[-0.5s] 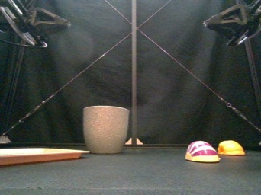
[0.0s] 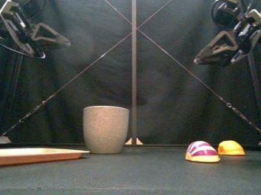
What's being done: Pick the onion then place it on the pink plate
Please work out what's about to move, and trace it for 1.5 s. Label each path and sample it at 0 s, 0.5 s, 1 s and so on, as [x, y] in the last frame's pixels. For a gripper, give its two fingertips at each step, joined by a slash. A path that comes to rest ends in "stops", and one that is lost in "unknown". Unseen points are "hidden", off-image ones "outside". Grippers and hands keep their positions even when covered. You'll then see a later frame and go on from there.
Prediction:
right gripper: [196, 59]/[195, 62] [191, 68]/[183, 84] [212, 136]/[193, 139] [214, 153]/[194, 150]

